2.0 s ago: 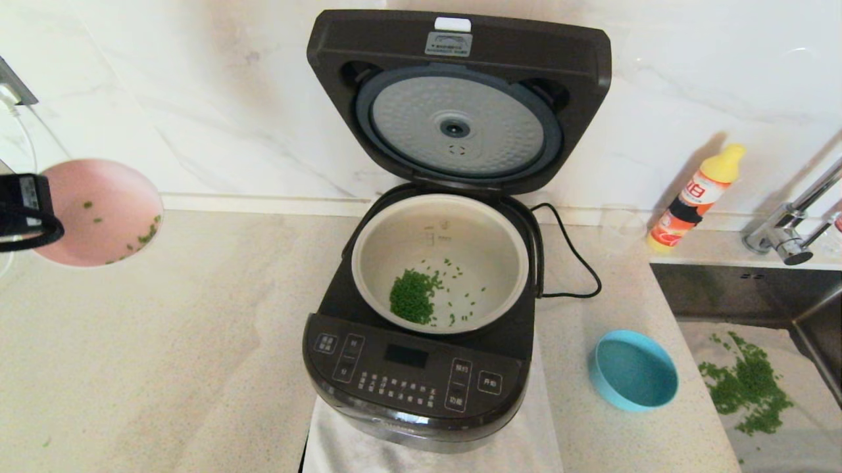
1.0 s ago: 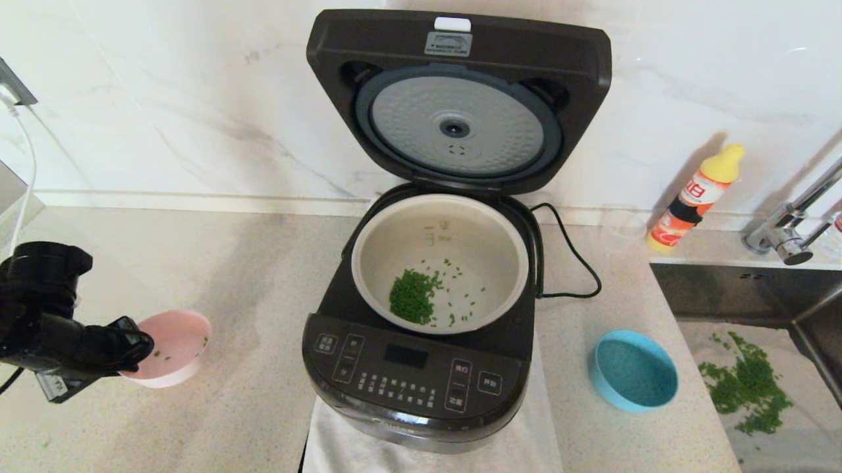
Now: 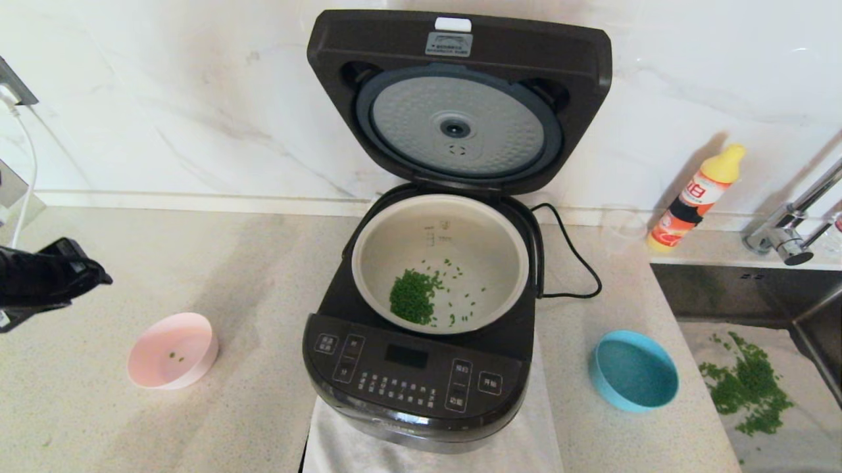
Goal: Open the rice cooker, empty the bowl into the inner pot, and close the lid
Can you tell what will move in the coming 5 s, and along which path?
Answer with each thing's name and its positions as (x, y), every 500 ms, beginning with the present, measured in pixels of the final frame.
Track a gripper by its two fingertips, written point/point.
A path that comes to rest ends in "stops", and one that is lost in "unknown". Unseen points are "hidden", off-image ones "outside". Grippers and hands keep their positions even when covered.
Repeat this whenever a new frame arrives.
left gripper: (112, 279)/(108, 282) (229, 269)/(226, 274) (306, 263)/(303, 269) (341, 264)/(339, 269) (356, 265)/(353, 271) (364, 276)/(361, 281) (353, 281)/(350, 286) (270, 241)/(268, 248) (195, 201)/(195, 209) outside outside

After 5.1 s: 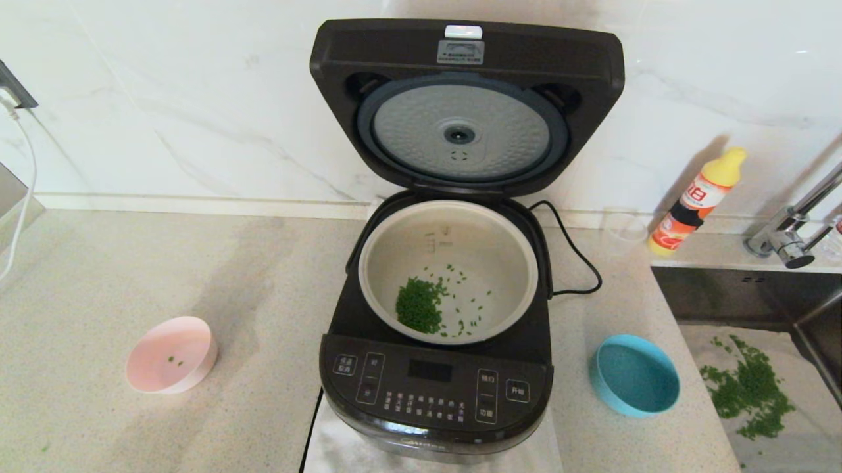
blue bowl: (634, 373) (634, 373) (634, 373) (634, 373) (634, 373) (634, 373) (634, 373) (636, 378) (641, 388) (626, 413) (627, 412)
right gripper: outside outside outside outside outside (687, 405)/(703, 409) (668, 407)/(686, 411) (647, 409)/(670, 414) (638, 417)/(662, 421) (653, 415)/(661, 419) (658, 407)/(665, 411)

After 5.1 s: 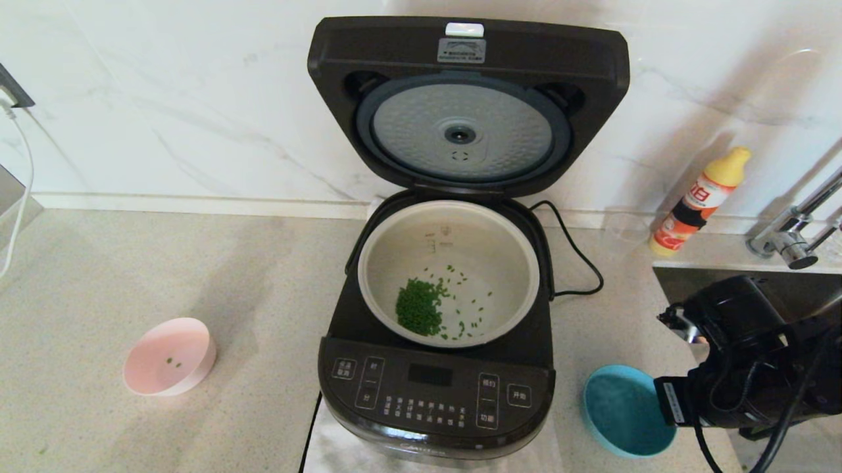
dark rice cooker: (454, 247) (454, 247) (454, 247) (454, 247) (454, 247) (454, 247) (454, 247) (451, 247) (438, 249) stops
blue bowl: (628, 411) (631, 401) (634, 392) (640, 373) (643, 333) (636, 291) (603, 260) (553, 253) (527, 250) (530, 250) (537, 247)
right gripper: (659, 406)/(666, 410) (664, 399)/(670, 403) (668, 392)/(675, 395) (675, 373)/(682, 377) (680, 332)/(688, 337) (674, 289)/(683, 294) (641, 257)/(650, 262) (590, 248)/(599, 253) (562, 244)/(570, 248) (567, 244)/(575, 248) (574, 240)/(582, 244)

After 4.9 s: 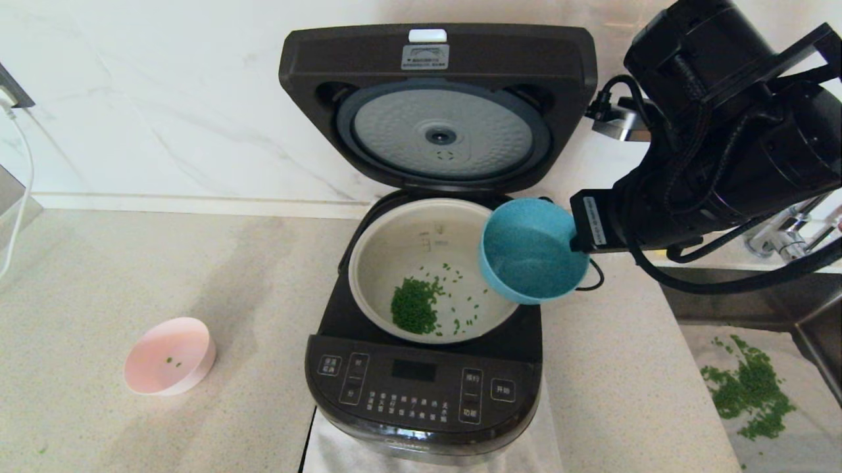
blue bowl: (533, 251) (544, 245) (536, 257) (531, 265) (524, 259) (510, 252) (483, 247) (463, 244) (445, 243) (435, 243) (434, 237)
right gripper: (571, 243)/(579, 247) (581, 237)/(590, 241) (575, 246)/(584, 250) (572, 254)/(581, 258) (565, 249)/(574, 253) (552, 242)/(561, 246) (525, 238)/(533, 242) (505, 238)/(513, 241) (488, 237)/(495, 241) (475, 238)/(482, 242) (472, 234)/(479, 238)

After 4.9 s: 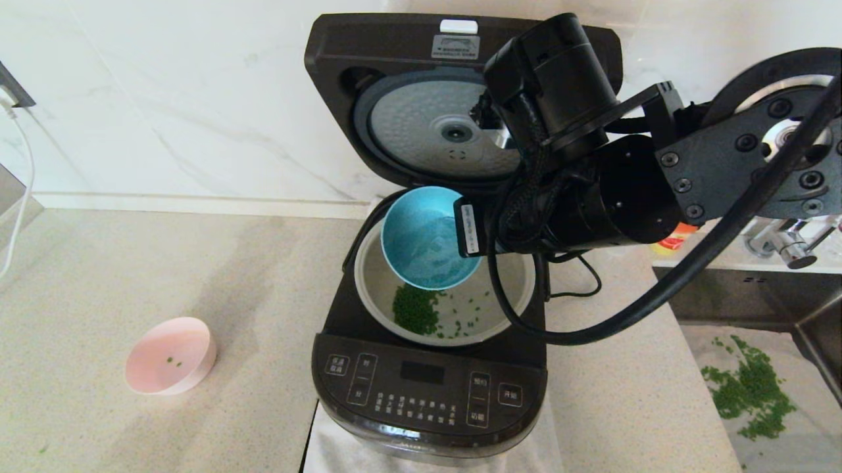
blue bowl: (433, 238) (444, 229) (450, 224) (448, 221) (443, 226) (437, 233) (429, 226) (431, 212) (437, 200) (436, 191) (436, 182)
right gripper: (471, 235)/(478, 239) (480, 228)/(486, 232) (483, 226)/(490, 230) (480, 226)/(486, 230) (474, 233)/(481, 237) (468, 240)/(475, 244) (459, 235)/(466, 239) (458, 228)/(465, 232) (464, 219)/(470, 223) stops

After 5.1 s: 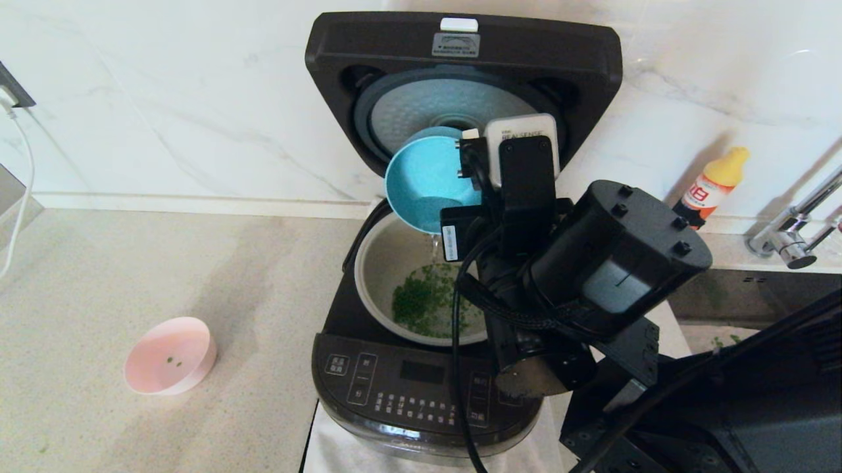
blue bowl: (435, 181) (434, 190) (432, 199) (435, 192) (434, 199) (448, 202) (486, 188) (557, 222) (658, 308) (688, 389) (675, 431)
right gripper: (464, 214)/(470, 218) (463, 225)/(468, 228) (461, 235)/(466, 238) (464, 226)/(469, 229) (463, 225)/(469, 229) (481, 216)/(487, 220) (526, 192)/(533, 196) (602, 214)/(611, 219) (707, 298)/(717, 305) (734, 382)/(743, 390) (717, 428)/(724, 435)

